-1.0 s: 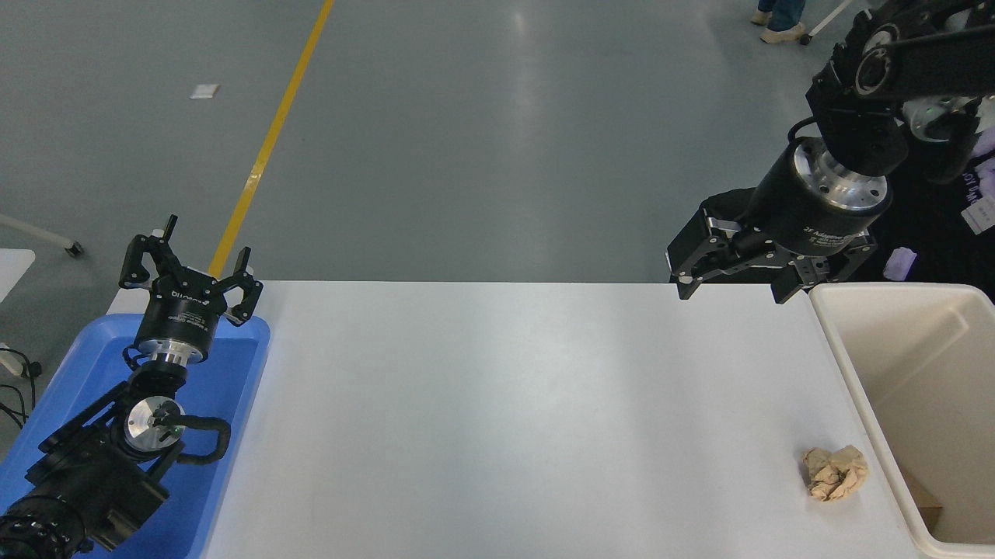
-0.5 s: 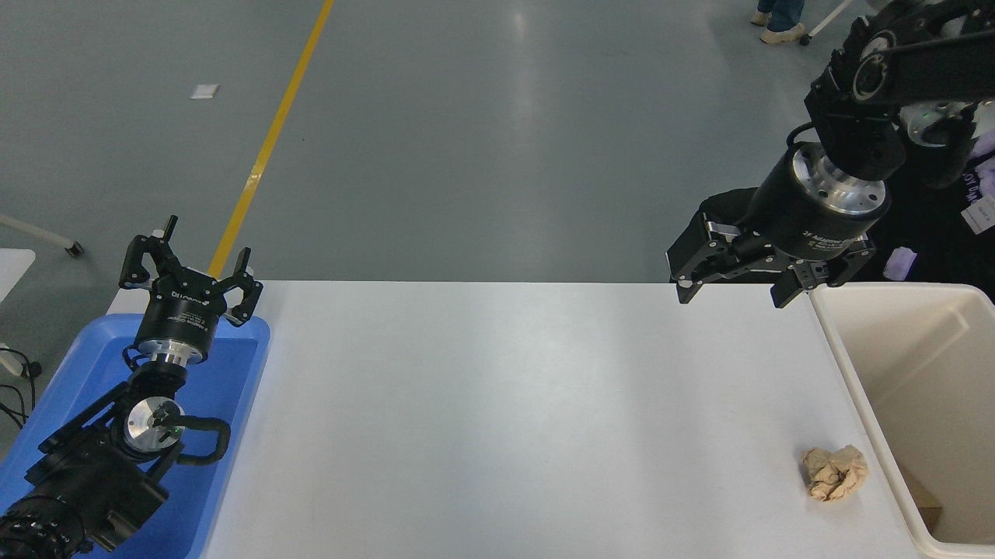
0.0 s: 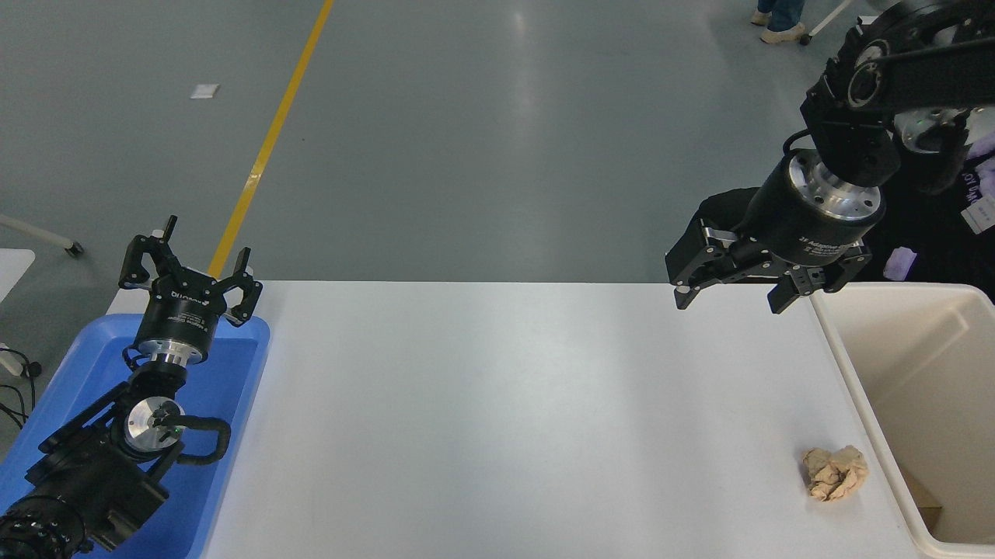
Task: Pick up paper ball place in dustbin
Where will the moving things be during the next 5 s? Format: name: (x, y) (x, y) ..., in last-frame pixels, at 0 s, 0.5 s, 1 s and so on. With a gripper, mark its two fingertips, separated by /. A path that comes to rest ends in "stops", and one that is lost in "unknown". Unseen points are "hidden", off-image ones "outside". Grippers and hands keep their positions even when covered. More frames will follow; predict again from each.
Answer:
crumpled brown paper ball: (835, 472) (835, 472) (835, 472) (835, 472) (835, 472) (835, 472) (832, 475) (824, 483) (813, 470) (795, 385) (781, 303)
robot's right gripper: (687, 300)/(774, 304) (678, 290)/(764, 296) (724, 305)/(811, 315) (827, 364)/(910, 384) (824, 435)/(899, 450) (809, 452)/(878, 476) (814, 460)/(872, 482) (825, 480)/(825, 480) (821, 483)/(821, 483) (801, 424)/(801, 424) (781, 292)/(781, 292)

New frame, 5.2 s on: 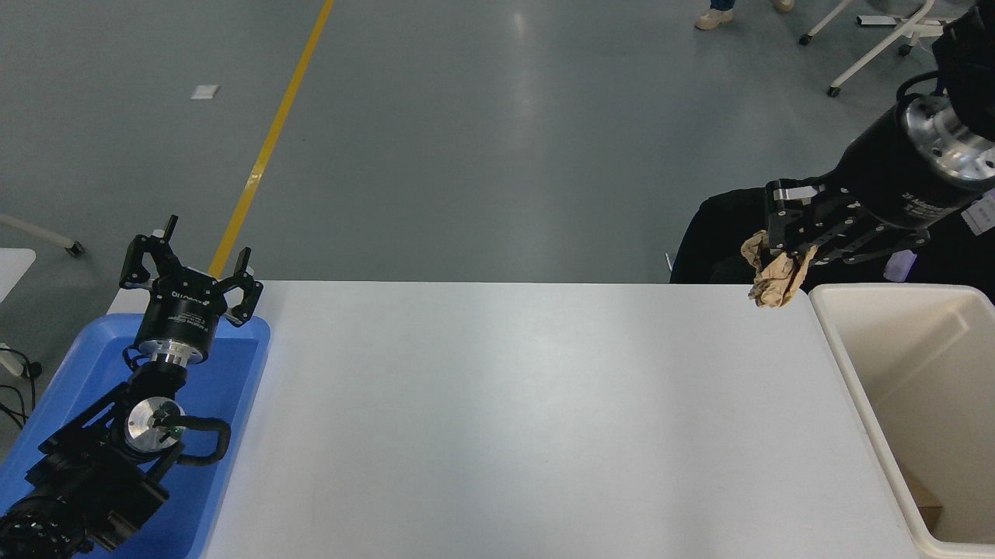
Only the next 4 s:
crumpled brown paper ball: (776, 269) (896, 272) (980, 318) (979, 404) (977, 400) (978, 396) hidden hidden hidden
robot's right gripper: (779, 265)/(779, 265) (900, 261)/(900, 261) outside outside outside (990, 362)/outside (971, 352)/outside (887, 327)/(950, 374) (750, 256)/(828, 281)

